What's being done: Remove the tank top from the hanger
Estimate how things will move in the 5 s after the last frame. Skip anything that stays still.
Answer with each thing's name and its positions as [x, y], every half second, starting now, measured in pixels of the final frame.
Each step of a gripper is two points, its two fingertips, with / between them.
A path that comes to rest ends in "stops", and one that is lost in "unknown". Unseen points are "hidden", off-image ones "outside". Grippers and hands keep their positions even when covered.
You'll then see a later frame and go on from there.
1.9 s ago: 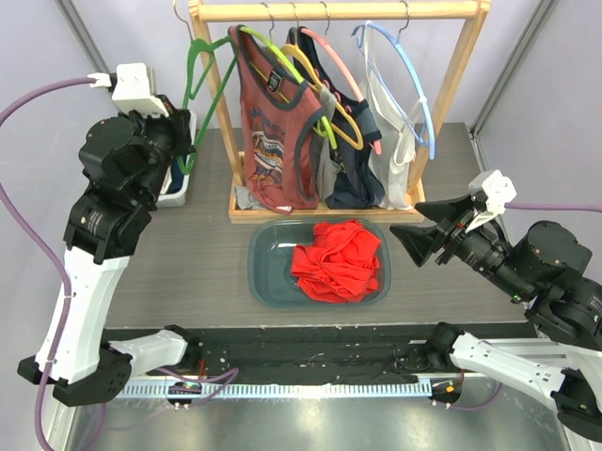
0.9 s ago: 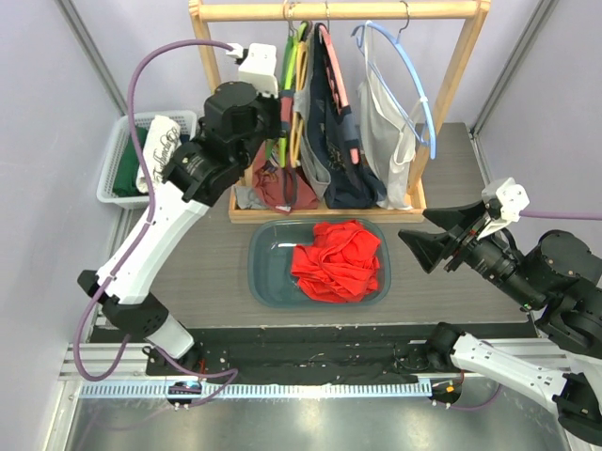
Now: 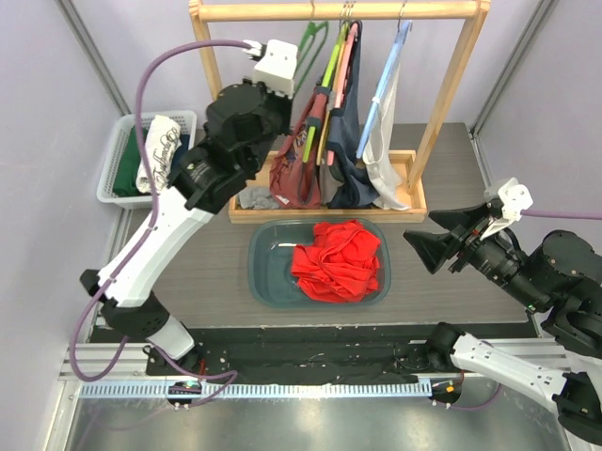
maroon printed tank top: [300, 150] [309, 137] [309, 136] [310, 136] stops
lime green hanger: [324, 89] [337, 87] [338, 86] [339, 86] [340, 86] [340, 86] [340, 86] [341, 86] stops
dark green hanger: [301, 80] [255, 89] [237, 95] [245, 90] stops
yellow-orange hanger: [330, 94] [344, 94] [345, 94] [347, 94] [347, 94] [347, 94] [347, 94] [349, 94] [350, 94] [352, 94] [357, 94]
pink hanger: [340, 86] [350, 86] [351, 86] [353, 86] [354, 86] [354, 86] [354, 86] [355, 86] [356, 86] [360, 86] [368, 84]
light blue hanger: [384, 85] [386, 85] [394, 85] [402, 81] [406, 79] [400, 82] stops
robot's left gripper: [284, 90]/[286, 91] [240, 101]/[241, 102] [225, 102]/[226, 103] [224, 116]/[244, 118] [185, 116]/[232, 129] [174, 110]/[224, 125] [173, 108]/[223, 122] [171, 107]/[221, 121] [169, 106]/[219, 120] [166, 106]/[217, 119] [160, 113]/[211, 125]
robot's right gripper: [403, 230]/[427, 211] [401, 230]/[425, 212] [400, 232]/[424, 213] [391, 213]/[415, 196] [310, 147]/[342, 135] [325, 133]/[358, 126] [327, 130]/[353, 125] [320, 132]/[344, 130] [332, 145]/[357, 143] [338, 142]/[365, 141] [329, 109]/[357, 111]

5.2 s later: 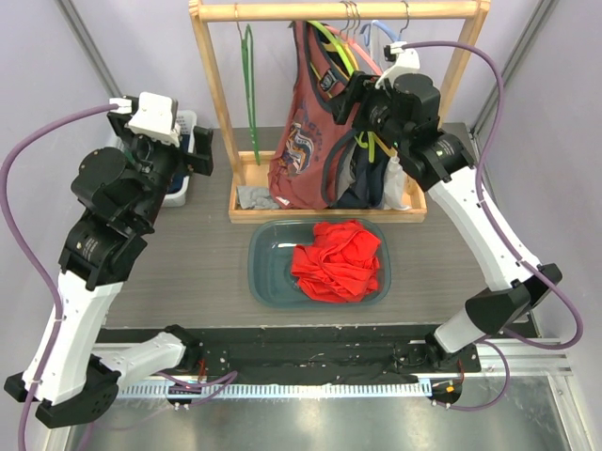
maroon printed tank top: [313, 131] [321, 132] [346, 131] [332, 128] [325, 121] [325, 127] [322, 144] [359, 89] [340, 121] [327, 147] [327, 206]
lime green hanger: [345, 82] [361, 83] [398, 83] [358, 79] [343, 75] [345, 88] [346, 110] [404, 45] [399, 58] [390, 78] [358, 152]
yellow-orange hanger: [361, 94] [373, 94] [408, 94] [392, 93] stops
grey tank top: [335, 148] [341, 148] [368, 146] [359, 142] stops
pink hanger: [373, 83] [384, 83] [418, 83] [413, 83] stops
navy tank top: [363, 137] [371, 137] [396, 136] stops
light blue hanger: [400, 83] [404, 82] [427, 82] stops
white tank top: [392, 135] [397, 135] [416, 135] stops
robot's left gripper: [160, 116]/[211, 128] [164, 118]/[213, 130] [165, 117]/[215, 130] [165, 117]/[215, 130] [164, 117]/[214, 130] [161, 118]/[211, 130] [161, 118]/[211, 129] [160, 118]/[209, 129] [160, 118]/[210, 130] [158, 118]/[208, 130] [171, 125]/[219, 142]
robot's right gripper: [330, 102]/[356, 103] [359, 95]/[363, 95] [396, 93]/[400, 94] [335, 95]/[340, 94] [340, 80]/[345, 79] [355, 104]/[359, 102] [365, 137]/[369, 135] [455, 100]/[458, 93] [430, 120]/[432, 114] [422, 127]/[425, 120] [393, 188]/[395, 184]

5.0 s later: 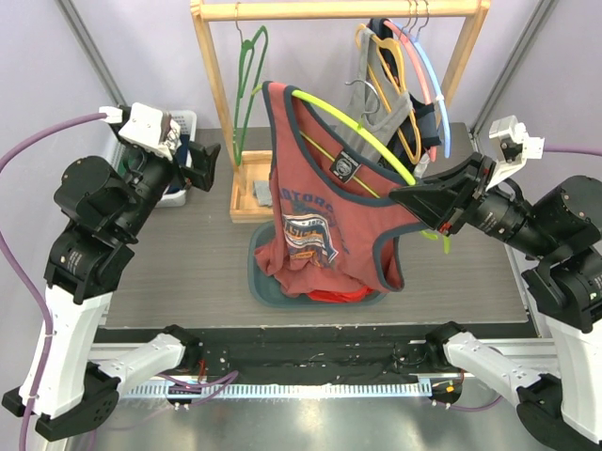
maroon printed tank top: [327, 209] [332, 219] [323, 245] [318, 255] [313, 256] [312, 252] [313, 249] [311, 257] [316, 257] [318, 253] [331, 251]
lime green hanger: [357, 155] [362, 173] [339, 207] [328, 225] [315, 229] [314, 219] [314, 216] [311, 235] [318, 231] [325, 223] [353, 213]
robot's left gripper: [172, 125]/[219, 143] [201, 138]/[240, 168] [243, 172]/[259, 221] [270, 171]/[278, 211] [270, 200]/[270, 204] [270, 183]/[271, 187] [271, 188]/[272, 192] [271, 192]/[271, 197] [282, 185]/[282, 190] [287, 176]/[287, 191] [252, 130]/[276, 173]
robot's right gripper: [394, 189]/[396, 185] [400, 211]/[403, 206] [368, 228]/[369, 224] [365, 239]/[366, 235] [363, 234]/[364, 229] [363, 218]/[371, 201] [350, 205]/[356, 184] [344, 212]/[345, 194] [342, 218]/[342, 204] [336, 208]/[337, 205] [368, 203]/[371, 199]

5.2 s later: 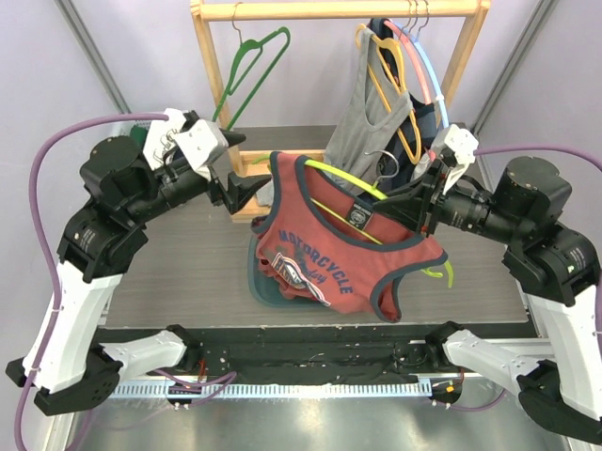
maroon printed tank top: [335, 250] [337, 248] [337, 248] [342, 252] [345, 252] [344, 249] [343, 246] [340, 241] [343, 239] [353, 259] [351, 271]
lime green hanger: [362, 210] [364, 209] [365, 209] [372, 217] [377, 218] [375, 214] [373, 212] [378, 217] [398, 224] [398, 217] [367, 209]
robot's left gripper: [248, 138]/[272, 175] [274, 168]/[287, 185] [293, 166]/[294, 166] [282, 146]/[282, 147] [276, 174]/[290, 195] [291, 184]/[299, 197] [295, 186]/[295, 187] [279, 163]/[279, 163] [269, 136]/[270, 137] [271, 176]/[274, 178] [242, 139]/[263, 189]
robot's right gripper: [375, 202]/[378, 198] [379, 201]/[382, 197] [380, 202]/[383, 198] [385, 211]/[388, 206] [390, 211]/[394, 207] [387, 209]/[390, 204] [386, 206]/[389, 202] [392, 211]/[395, 207] [422, 232]/[425, 227] [426, 226]/[430, 221] [381, 199]/[384, 194]

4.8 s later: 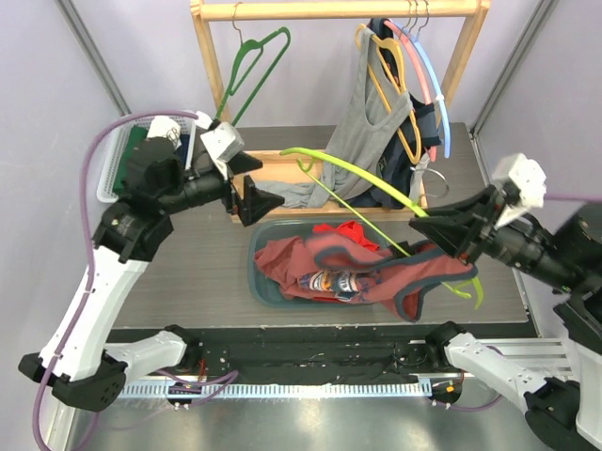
maroon printed tank top: [356, 272] [346, 269] [346, 269] [343, 267] [342, 267] [343, 265] [340, 260] [334, 243] [333, 239] [334, 237] [330, 235]
lime green hanger: [390, 213] [344, 205] [335, 213] [330, 212] [325, 214] [321, 215] [306, 195] [286, 173] [288, 172] [292, 169] [287, 182]
robot's left gripper: [262, 164]/[283, 198] [249, 146]/[264, 202] [288, 151]/[294, 195] [290, 177]/[291, 199] [292, 193]/[291, 208] [291, 197]/[291, 201] [283, 184]/[283, 189] [257, 161]/[259, 166] [260, 159]/[262, 163] [263, 161]/[265, 165] [260, 169]/[262, 174]
robot's right gripper: [410, 214]/[413, 209] [357, 195]/[359, 191] [348, 202]/[350, 197] [339, 199]/[340, 195] [337, 204]/[338, 198] [332, 199]/[333, 193] [327, 192]/[337, 166] [365, 175]/[389, 152] [352, 189]/[375, 173] [345, 176]/[350, 172] [353, 147]/[353, 146]

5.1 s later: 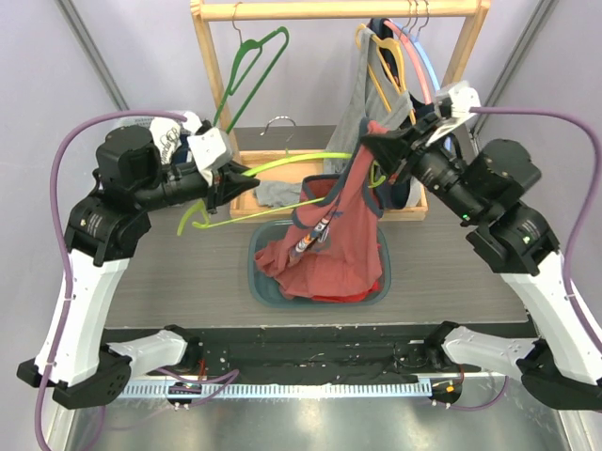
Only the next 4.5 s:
maroon printed tank top: [329, 235] [342, 241] [333, 255] [308, 267] [304, 271] [306, 276] stops
lime green hanger: [286, 184] [263, 177] [245, 131] [247, 111] [253, 115] [259, 118] [262, 121] [263, 124] stops
robot's left gripper: [257, 175]/[259, 180] [228, 179]/[231, 184] [200, 123]/[205, 126] [213, 114]/[218, 117] [218, 117]/[222, 120] [222, 122]/[226, 125] [225, 125]/[228, 128] [226, 127]/[229, 130] stops
robot's right gripper: [366, 135]/[367, 134] [398, 151]/[399, 150] [339, 181]/[339, 181] [272, 228]/[272, 227] [305, 209]/[306, 208] [312, 259]/[313, 258] [317, 273]/[317, 273] [300, 233]/[328, 221] [303, 271]/[314, 257] [294, 297]/[295, 296]

